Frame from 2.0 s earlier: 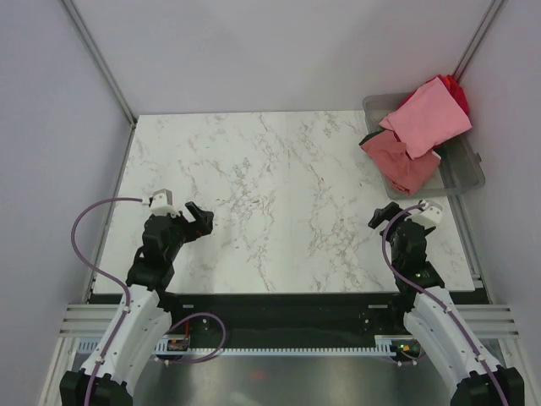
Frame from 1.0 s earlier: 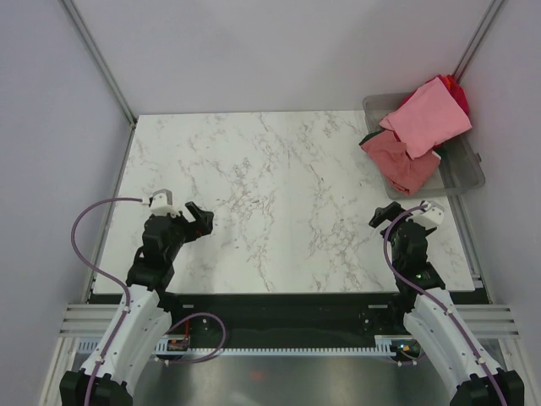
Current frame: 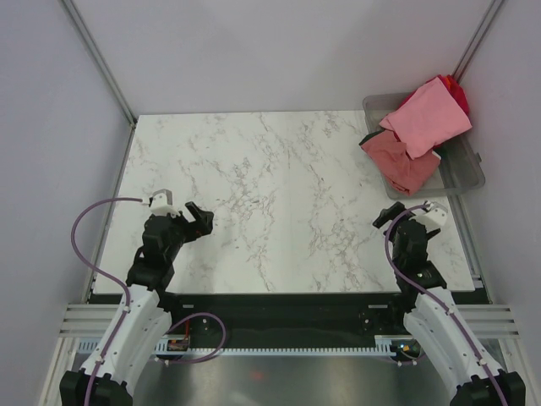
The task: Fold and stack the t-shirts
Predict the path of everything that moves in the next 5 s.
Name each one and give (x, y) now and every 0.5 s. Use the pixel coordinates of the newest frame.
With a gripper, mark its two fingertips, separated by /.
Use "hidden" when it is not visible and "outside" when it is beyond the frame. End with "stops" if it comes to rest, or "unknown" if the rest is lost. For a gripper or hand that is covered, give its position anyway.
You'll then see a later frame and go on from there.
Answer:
salmon red t-shirt: (401, 161) (401, 161) (400, 161) (394, 157) (323, 139) (237, 191) (252, 236) stops
robot's left gripper: (187, 220)/(211, 213) (186, 220)/(210, 213) (187, 221)/(210, 213) (187, 221)/(210, 213) (186, 220)/(210, 212) (185, 219)/(209, 212) (185, 223)/(209, 214) (180, 227)/(204, 214) (169, 234)/(189, 219) (181, 224)/(181, 224) (181, 221)/(181, 221)
robot's right gripper: (383, 210)/(407, 225) (397, 154)/(417, 168) (377, 145)/(395, 156) (403, 138)/(403, 138) (313, 99)/(313, 99) (286, 107)/(286, 107) (323, 195)/(349, 193) (319, 183)/(343, 182) (322, 169)/(342, 171) (330, 171)/(330, 171) (322, 171)/(341, 174)

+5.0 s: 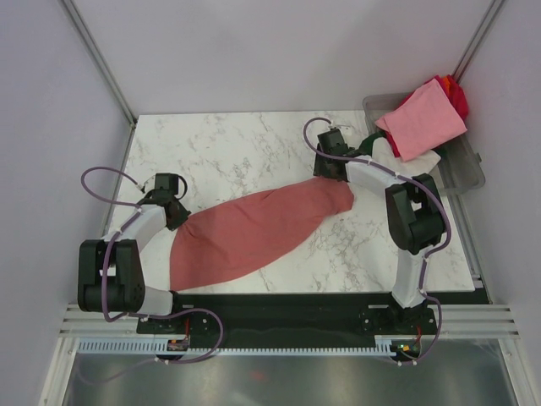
salmon red t-shirt: (252, 232) (252, 230) (259, 194) (267, 144) (275, 180) (275, 217) (275, 196) stops
robot's left gripper: (181, 221)/(181, 221) (181, 220)/(181, 220) (178, 163)/(178, 163) (157, 134)/(157, 134) (144, 133)/(144, 133) (182, 168)/(182, 168) (176, 156)/(196, 138) (169, 214)/(185, 192) (173, 231)/(189, 210) (171, 238)/(187, 216) (168, 242)/(183, 219)
robot's right gripper: (322, 171)/(341, 174) (334, 175)/(334, 175) (344, 129)/(344, 129) (386, 96)/(386, 96) (422, 94)/(422, 94) (344, 129)/(344, 129) (332, 115)/(356, 124) (350, 170)/(373, 181) (333, 237)/(352, 242) (341, 274)/(355, 278) (343, 283)/(347, 284)

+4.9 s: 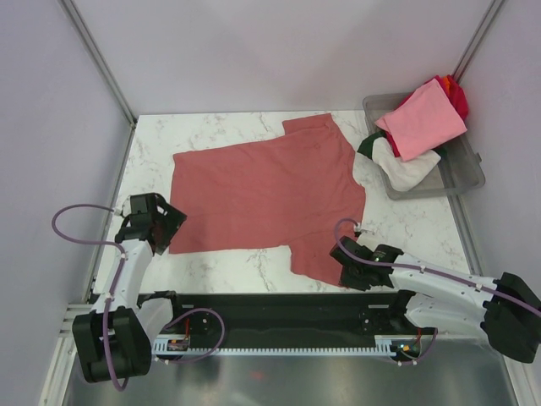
salmon red t-shirt: (275, 196) (273, 194) (272, 193) (272, 193) (272, 193) (270, 190) (277, 165) (284, 177) (296, 204) (262, 140) (286, 102)
robot's left gripper: (168, 241)/(183, 219) (167, 244)/(180, 223) (169, 244)/(176, 234) (166, 253)/(175, 239) (172, 251)/(172, 251) (173, 237)/(173, 237) (172, 187)/(172, 187) (140, 128)/(140, 128) (141, 105)/(141, 105) (150, 47)/(150, 47) (172, 91)/(172, 91)
robot's right gripper: (342, 284)/(348, 285) (340, 255)/(340, 255) (331, 243)/(331, 243) (332, 241)/(332, 241) (333, 241)/(333, 241) (340, 226)/(340, 226) (365, 151)/(365, 151) (466, 109)/(466, 109) (438, 79)/(438, 79) (378, 23)/(378, 23) (360, 65)/(360, 65)

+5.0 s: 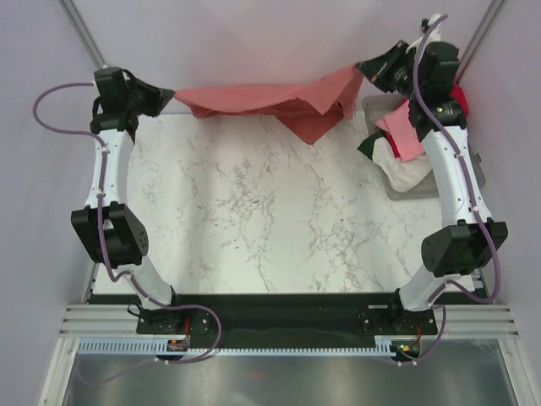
salmon red t-shirt: (286, 101) (277, 153) (281, 185) (282, 188) (282, 183) (282, 181) stops
robot's left gripper: (172, 91)/(172, 91) (180, 169)/(180, 169) (183, 224)/(183, 224) (185, 227)/(185, 227) (185, 213)/(185, 213) (186, 201)/(186, 201) (191, 195)/(191, 195) (190, 188)/(196, 176) (185, 198)/(193, 182) (189, 214)/(196, 200) (190, 215)/(196, 203)
robot's right gripper: (360, 66)/(360, 66) (368, 149)/(368, 149) (378, 214)/(378, 214) (374, 208)/(374, 208) (363, 176)/(363, 176) (364, 169)/(364, 169) (364, 159)/(364, 159) (349, 147)/(368, 155) (361, 171)/(378, 181) (369, 215)/(380, 228) (371, 215)/(378, 226)

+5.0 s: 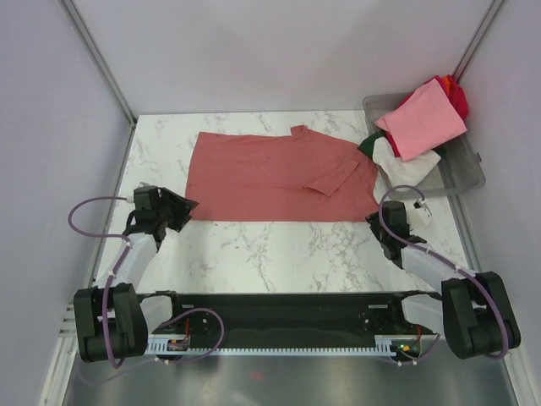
salmon red t-shirt: (282, 178) (282, 178) (282, 178) (281, 178) (276, 176) (276, 179) (272, 190) (267, 121) (264, 128) (272, 169) (279, 195)
robot's left gripper: (190, 215)/(196, 203) (190, 217)/(195, 207) (191, 223)/(196, 212) (192, 213)/(192, 213) (184, 198)/(184, 198) (145, 146)/(145, 146) (133, 115)/(133, 115) (138, 83)/(138, 83) (159, 130)/(159, 130) (178, 201)/(178, 201) (176, 227)/(176, 227)
robot's right gripper: (371, 215)/(378, 226) (378, 218)/(378, 218) (379, 217)/(379, 217) (378, 218)/(378, 218) (374, 195)/(374, 195) (401, 145)/(401, 145) (410, 99)/(410, 99) (378, 53)/(378, 53) (366, 102)/(366, 102) (365, 186)/(365, 186) (377, 221)/(377, 221)

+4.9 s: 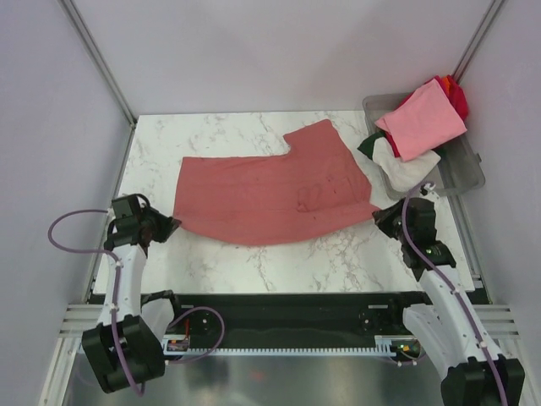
salmon red t-shirt: (278, 192) (283, 202) stops
robot's left gripper: (178, 222)/(178, 222) (173, 254)/(182, 231) (145, 213)/(160, 187) (161, 197)/(176, 175) (177, 182)/(191, 163) (177, 167)/(190, 149) (180, 174)/(194, 157) (180, 175)/(194, 159) (182, 170)/(194, 156) (177, 170)/(190, 157) (183, 163)/(196, 155)
robot's right gripper: (375, 214)/(375, 214) (379, 228)/(389, 241) (391, 188)/(408, 203) (352, 149)/(369, 155) (327, 133)/(343, 136) (324, 132)/(339, 135) (330, 134)/(337, 135) stops

